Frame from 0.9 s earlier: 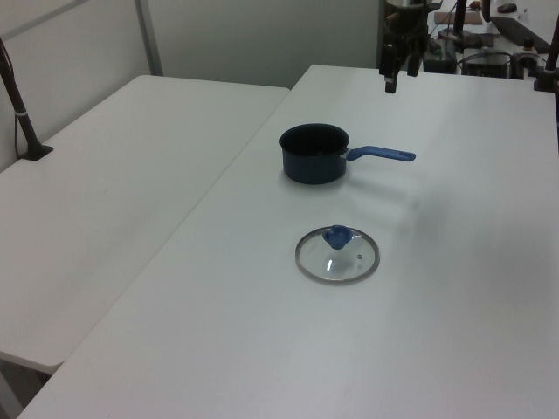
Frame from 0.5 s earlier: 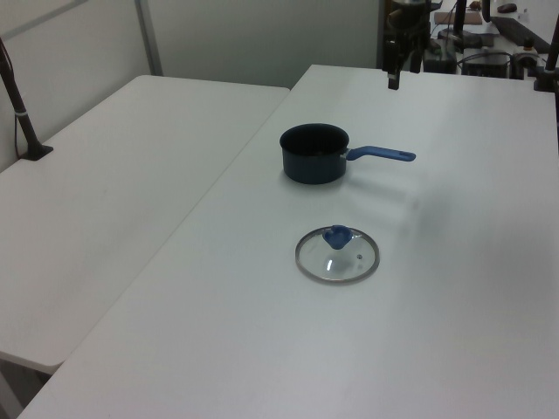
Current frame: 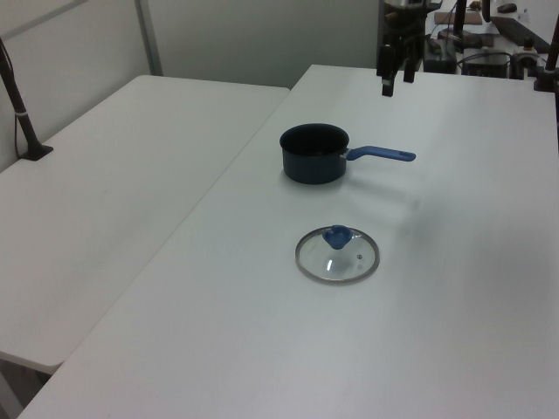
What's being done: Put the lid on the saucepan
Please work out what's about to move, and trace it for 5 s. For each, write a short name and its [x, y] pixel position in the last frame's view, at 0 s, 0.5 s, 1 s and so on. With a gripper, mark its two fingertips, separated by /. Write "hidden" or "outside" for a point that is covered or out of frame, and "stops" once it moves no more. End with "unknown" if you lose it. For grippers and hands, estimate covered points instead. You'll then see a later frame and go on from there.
glass lid with blue knob: [337, 251] [337, 251] [337, 251] [337, 251] [339, 250] [336, 243] [343, 200] [358, 142] [358, 113] [345, 115] [331, 118]
gripper: [408, 84]/[388, 96] [372, 132]/[347, 144] [361, 210]/[334, 230] [358, 225]/[331, 246] [353, 229]/[327, 248] [344, 226]/[324, 239] [349, 184]/[327, 196] [366, 122]/[344, 131] [369, 97]/[348, 102] [356, 101]/[334, 104] [343, 104]/[320, 105]

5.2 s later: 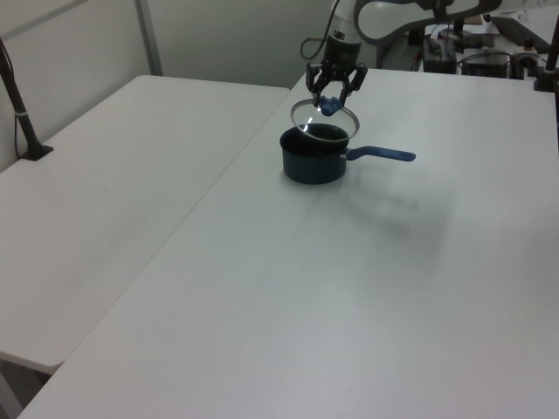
glass lid with blue knob: [326, 120] [319, 125] [316, 127] [313, 131] [313, 135] [313, 136] stops
gripper: [340, 106]/[316, 106] [335, 115]/[312, 115] [329, 113]/[306, 111] [328, 122]/[305, 120] [327, 123]/[304, 121] [327, 125]/[304, 124] [329, 134]/[304, 136] [334, 135]/[304, 138] [346, 128]/[314, 136] [392, 105]/[374, 122] [411, 97]/[401, 115]

